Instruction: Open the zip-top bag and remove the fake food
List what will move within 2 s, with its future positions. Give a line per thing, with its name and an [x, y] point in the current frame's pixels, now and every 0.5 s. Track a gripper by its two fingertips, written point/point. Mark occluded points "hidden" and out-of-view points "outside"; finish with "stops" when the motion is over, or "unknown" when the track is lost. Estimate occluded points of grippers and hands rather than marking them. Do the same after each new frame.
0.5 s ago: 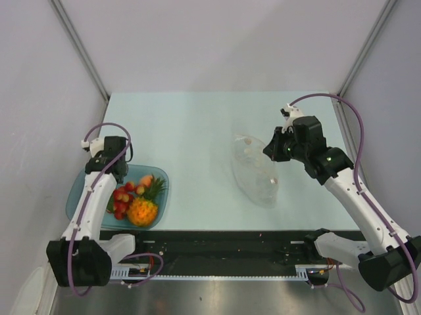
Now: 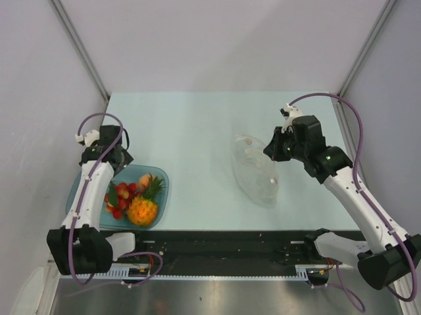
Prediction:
clear zip-top bag: [255, 171] [281, 156] [289, 160] [294, 163] [295, 163]
robot's left gripper: [102, 181]/[121, 165] [139, 152]/[161, 140] [170, 146]/[190, 139] [173, 162]/[192, 157] [209, 173]/[225, 174]
robot's right gripper: [266, 150]/[266, 150] [295, 137]/[295, 137] [277, 149]/[277, 149] [258, 153]/[278, 151] [249, 165]/[270, 167]

